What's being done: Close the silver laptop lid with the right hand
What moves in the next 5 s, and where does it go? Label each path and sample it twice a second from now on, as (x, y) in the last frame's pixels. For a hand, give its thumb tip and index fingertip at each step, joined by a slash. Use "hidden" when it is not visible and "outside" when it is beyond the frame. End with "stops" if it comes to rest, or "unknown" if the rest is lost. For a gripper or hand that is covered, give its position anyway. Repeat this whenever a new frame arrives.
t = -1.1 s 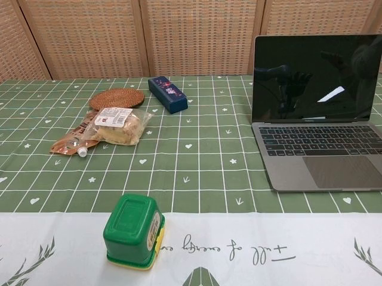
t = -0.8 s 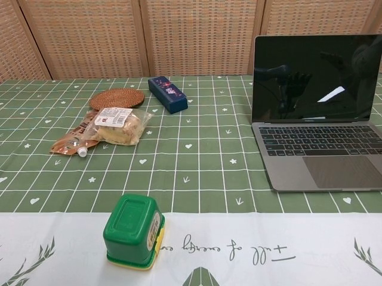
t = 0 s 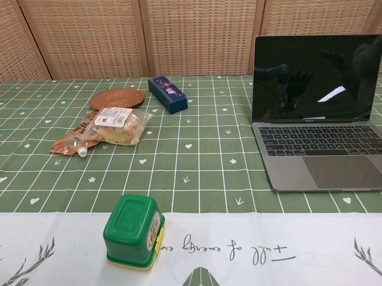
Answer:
silver laptop: (321, 113) (321, 113) (321, 113) (321, 113) (321, 113) (321, 113) (322, 114) (324, 116) (324, 121) (326, 128) (327, 134)
five-fingered robot hand: outside outside (381, 26)/(343, 4) (350, 27)/(326, 13) (341, 25)/(321, 21) (341, 28)/(323, 32) (341, 28)/(326, 36) (346, 32)/(335, 39) (355, 38)/(345, 45) (363, 49)/(354, 56) (369, 62)/(362, 70)

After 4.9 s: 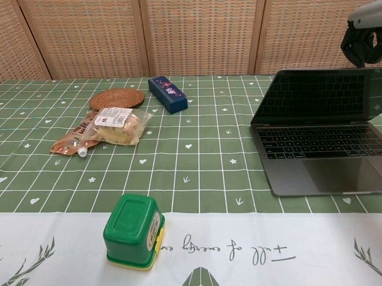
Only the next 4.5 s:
silver laptop: (326, 133) (327, 140) (328, 147) (328, 154) (328, 158) stops
five-fingered robot hand: (368, 59)/(360, 67) (374, 73)/(366, 81) (378, 89)/(371, 96) (380, 107)/(374, 114) (378, 125)/(371, 133) (376, 142)/(369, 150) (373, 157)/(365, 164) (368, 167)/(360, 173) (353, 150)/(352, 160) (381, 86)/(353, 58)

